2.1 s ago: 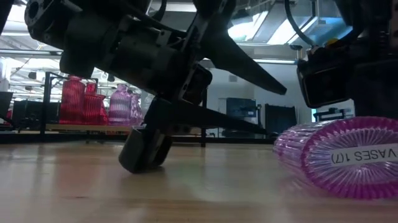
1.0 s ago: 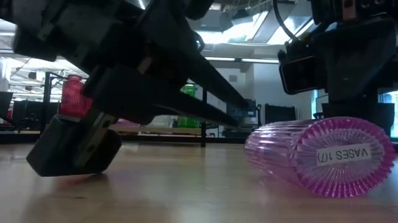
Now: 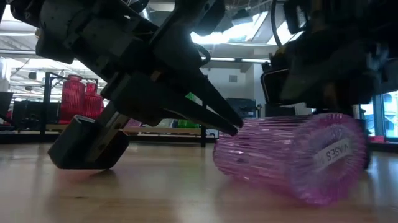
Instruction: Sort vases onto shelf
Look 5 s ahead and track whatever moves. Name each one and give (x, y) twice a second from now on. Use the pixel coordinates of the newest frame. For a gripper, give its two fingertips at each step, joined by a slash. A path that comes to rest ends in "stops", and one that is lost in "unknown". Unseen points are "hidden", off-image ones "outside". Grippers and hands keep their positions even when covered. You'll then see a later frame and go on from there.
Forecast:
pink ribbed oval glass vase: (287, 156) (264, 152) (233, 152) (183, 153) (182, 153) (185, 153) (190, 152) (195, 151) (200, 149) (206, 147) (210, 144)
left gripper: (235, 132)/(241, 124) (230, 132)/(235, 125) (233, 133)/(238, 128) (205, 129)/(211, 125) (148, 121)/(155, 115) outside outside outside (183, 178)/(218, 141) (188, 158)/(220, 130) (191, 143)/(221, 122)
right gripper: (280, 95)/(284, 99) (256, 81)/(260, 85) (253, 69)/(256, 73) (250, 63)/(253, 67) (249, 58)/(252, 62) (220, 59)/(222, 64) (221, 76)/(223, 81) (222, 93)/(224, 98) (223, 110)/(226, 116) (215, 99)/(217, 104) (209, 97)/(212, 102)

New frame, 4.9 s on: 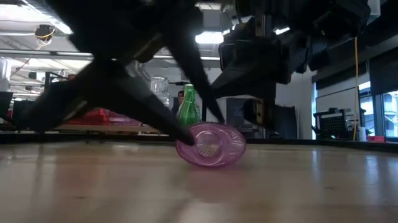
pink ribbed oval glass vase: (211, 144) (206, 144) (193, 143) (196, 143) (188, 143) (180, 127) (179, 118) (179, 121) (180, 123) (173, 116) (132, 69)
left gripper: (192, 142)/(223, 121) (182, 148)/(210, 126) (155, 157)/(185, 138) (177, 149)/(202, 133) (175, 150)/(201, 134) (168, 114)/(190, 99) (172, 96)/(194, 81) (169, 102)/(190, 88) (173, 101)/(190, 91) (171, 91)/(182, 85) (139, 60)/(150, 55)
right gripper: (208, 90)/(211, 95) (210, 114)/(213, 119) (200, 105)/(203, 110) (202, 128)/(204, 132) (191, 129)/(193, 134) (191, 133)/(193, 138) (192, 135)/(194, 139) (193, 135)/(195, 139) (192, 141)/(194, 145) (192, 146)/(194, 151) (187, 130)/(191, 135)

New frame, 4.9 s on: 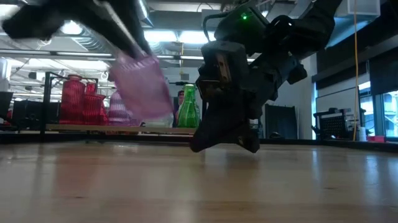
pink ribbed oval glass vase: (141, 85) (96, 5) (53, 25) (113, 56) (118, 74) (121, 87) (122, 96) (120, 101) (117, 105) (113, 109) (113, 110)
left gripper: (139, 60)/(150, 55) outside outside (113, 41)/(117, 40) (121, 61)/(127, 61) (124, 74)/(131, 74) (126, 84)/(133, 84) (124, 89)/(130, 89) (120, 93)/(127, 93) (117, 97)/(123, 97) (117, 98)/(123, 98)
right gripper: (191, 145)/(195, 150) (172, 69)/(174, 74) (178, 11)/(180, 17) (180, 4)/(181, 9) (183, 0)/(184, 4) (196, 0)/(197, 0) (201, 0)/(202, 1) (201, 0)/(202, 2) stops

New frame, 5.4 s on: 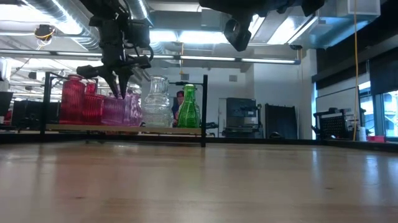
left gripper: (117, 98)/(124, 98) (116, 97)/(124, 97) (115, 96)/(125, 96) (115, 95)/(125, 94) (114, 93)/(124, 92) (113, 91)/(123, 90) (109, 77)/(120, 76) (104, 63)/(118, 61) (114, 81)/(123, 80) (126, 97)/(130, 96) (129, 101)/(133, 99)
right gripper: (200, 0)/(201, 4) (200, 0)/(201, 4) (200, 0)/(201, 4) (200, 0)/(201, 4) (199, 0)/(201, 3) (199, 0)/(200, 3) (200, 3)/(202, 7) (202, 6)/(203, 11) (202, 7)/(204, 13) (204, 12)/(206, 17) (206, 14)/(208, 20)

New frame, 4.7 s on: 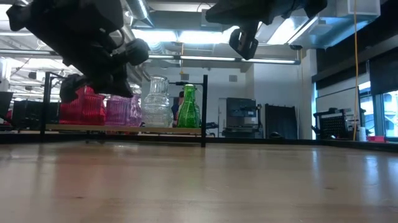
left gripper: (129, 97)/(132, 95) (130, 103)/(133, 102) (127, 105)/(131, 104) (125, 105)/(128, 104) (124, 103)/(127, 102) (130, 89)/(134, 87) outside outside outside outside outside
right gripper: (206, 14)/(208, 20) (206, 14)/(208, 20) (207, 14)/(209, 20) (209, 16)/(211, 22) (212, 16)/(214, 22) (216, 20)/(218, 26) outside outside outside outside outside

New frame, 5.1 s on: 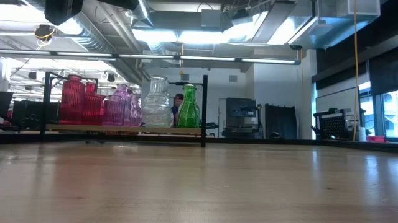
green rounded embossed glass vase: hidden hidden hidden hidden hidden hidden hidden hidden hidden (278, 66) (212, 67)
right gripper: outside outside outside outside outside outside outside outside outside (263, 43)/(273, 37) (207, 50)/(213, 46)

